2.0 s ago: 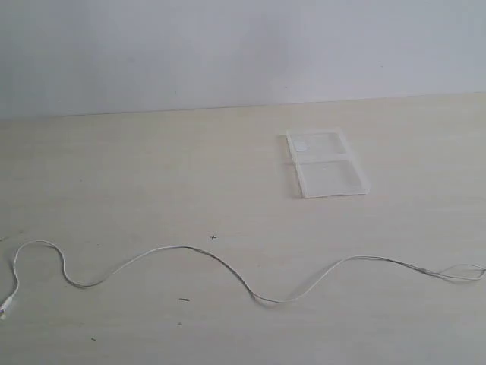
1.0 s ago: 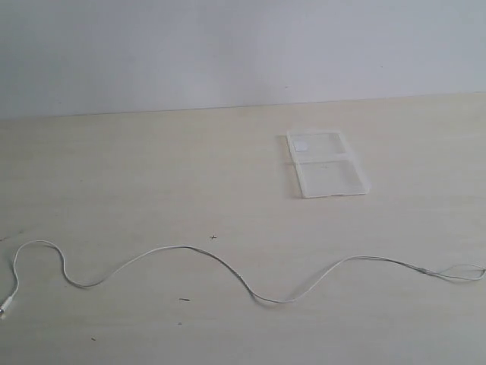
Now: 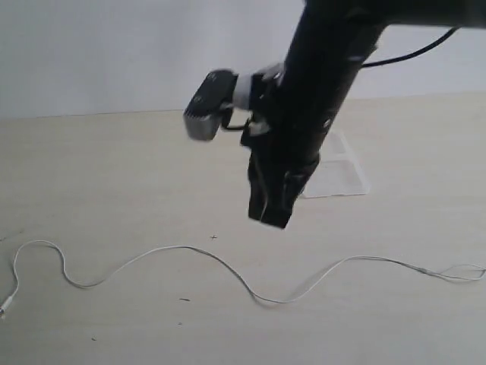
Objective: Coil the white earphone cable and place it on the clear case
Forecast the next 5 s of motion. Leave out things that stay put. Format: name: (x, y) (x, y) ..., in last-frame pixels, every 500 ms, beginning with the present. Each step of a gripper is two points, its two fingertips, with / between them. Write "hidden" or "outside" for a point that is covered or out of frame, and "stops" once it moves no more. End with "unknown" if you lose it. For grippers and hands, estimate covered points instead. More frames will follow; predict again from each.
white earphone cable: (241, 274) (241, 274) (241, 274) (241, 274) (241, 274) (241, 273) (241, 272) (241, 270) (241, 265) stops
robot's right gripper: (258, 212)/(258, 211) (256, 295)/(258, 268) (260, 288)/(265, 265) (257, 301)/(262, 277) (256, 314)/(262, 291) (256, 310)/(261, 295) (257, 306)/(260, 297) (263, 298)/(263, 297) (282, 277)/(282, 276) (261, 264)/(266, 254) (265, 298)/(273, 272)

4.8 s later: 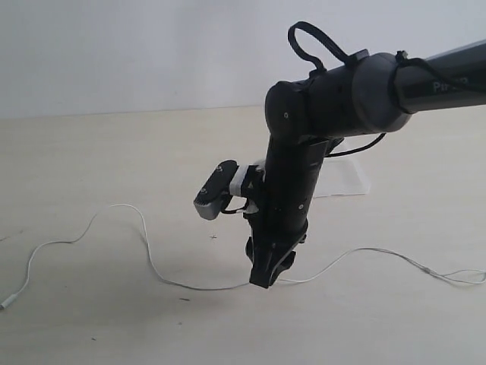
white earphone cable: (241, 263) (241, 263) (241, 263) (241, 262) (248, 246) (268, 190) (280, 162) (267, 161) (272, 154) (276, 148) (260, 152)
robot's left gripper: outside outside outside outside outside outside outside outside outside outside (6, 254)/(6, 254)
robot's right gripper: (262, 284)/(270, 259) (265, 300)/(272, 274) (267, 298)/(273, 274) (270, 286)/(271, 284) (245, 258)/(245, 258) (193, 24)/(194, 23) outside stops

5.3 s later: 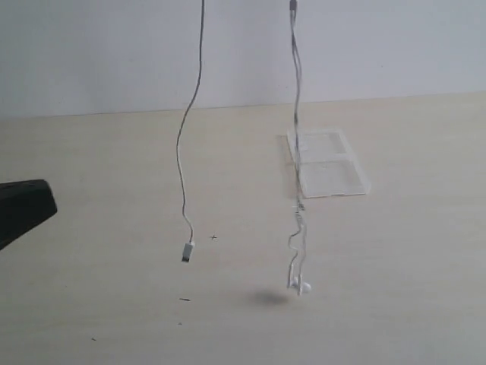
white earphone cable: (258, 143) (233, 146) (234, 138) (232, 132) (245, 135) (242, 136) (217, 134) (271, 128) (238, 137) (229, 137) (279, 123)
robot's left gripper: (52, 198)/(53, 198) (137, 163)/(164, 186) (152, 163)/(178, 185) (205, 146)/(231, 185) (227, 152)/(247, 184) (230, 154)/(248, 183) (237, 170)/(248, 203) (205, 130)/(233, 161) (211, 134)/(238, 170) (219, 125)/(239, 151) (204, 99)/(237, 137)

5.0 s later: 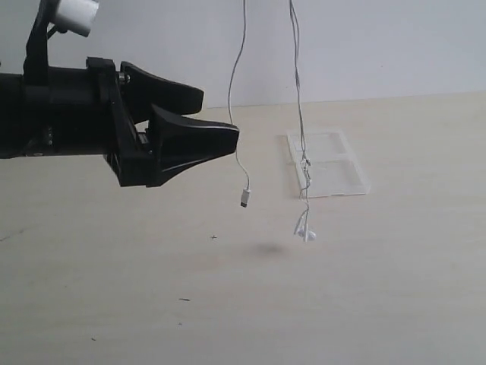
white earphone cable: (279, 123) (224, 136) (253, 135) (271, 133) (240, 117) (230, 109) (226, 116) (161, 88) (177, 99) (153, 88) (137, 83)
robot's left gripper: (204, 99)/(237, 137) (217, 84)/(250, 121) (264, 101)/(267, 104) (281, 109)/(282, 110) (256, 66)/(257, 67) outside outside outside outside outside outside
robot's right gripper: outside outside outside outside outside outside (359, 99)/(398, 76) (321, 103)/(366, 80) (220, 140)/(262, 103) (180, 120)/(223, 89) (176, 105)/(222, 81)

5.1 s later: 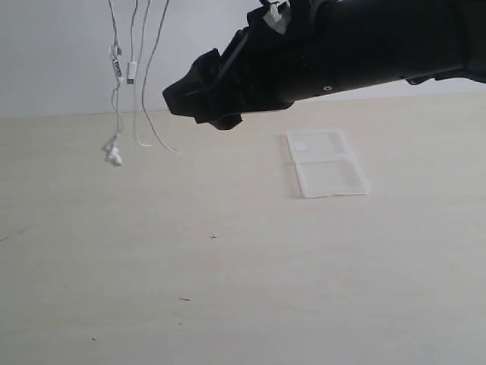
white earphone cable: (134, 82) (163, 96) (159, 93) (185, 105) (185, 102) (185, 99) (189, 99) (209, 85) (238, 72) (260, 66) (269, 67)
robot's left gripper: outside outside outside outside outside outside outside outside (145, 19)/(147, 19) (190, 58)/(191, 58) (191, 60)/(192, 60)
robot's right gripper: (168, 102)/(214, 79) (143, 108)/(196, 85) (134, 102)/(187, 81) (127, 103)/(179, 83) (153, 93)/(159, 91) (143, 97)/(169, 87) (155, 93)/(159, 91) (183, 82)/(187, 80) (234, 29)/(239, 26) (256, 4)/(261, 1) outside

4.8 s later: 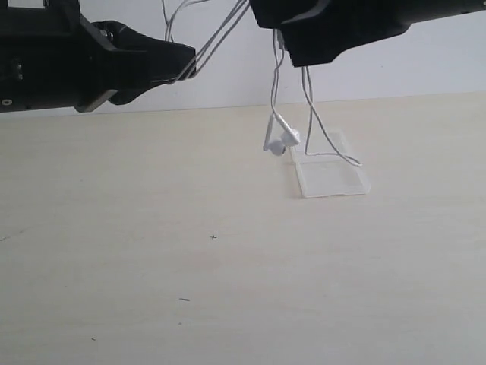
white earphone cable: (264, 70) (277, 62) (276, 68) (275, 73) (336, 82) (376, 59) (352, 89) (327, 119) (322, 136) (328, 146) (329, 162)
robot's left gripper: (190, 61)/(191, 61) (193, 61)/(194, 61) (179, 55)/(210, 56) (169, 42)/(202, 45) (154, 58)/(168, 60) (179, 175)/(179, 175) (169, 277)/(170, 277) (163, 326)/(164, 326) (163, 331)/(163, 331) stops
robot's right gripper: (261, 4)/outside outside (268, 9)/(274, 5) (281, 45)/(286, 41) (353, 45)/(359, 42) (387, 25)/(393, 23) (330, 84)/(334, 84) (321, 113)/(325, 113) (325, 101)/(329, 101) (335, 125)/(339, 125) (331, 154)/(335, 153)

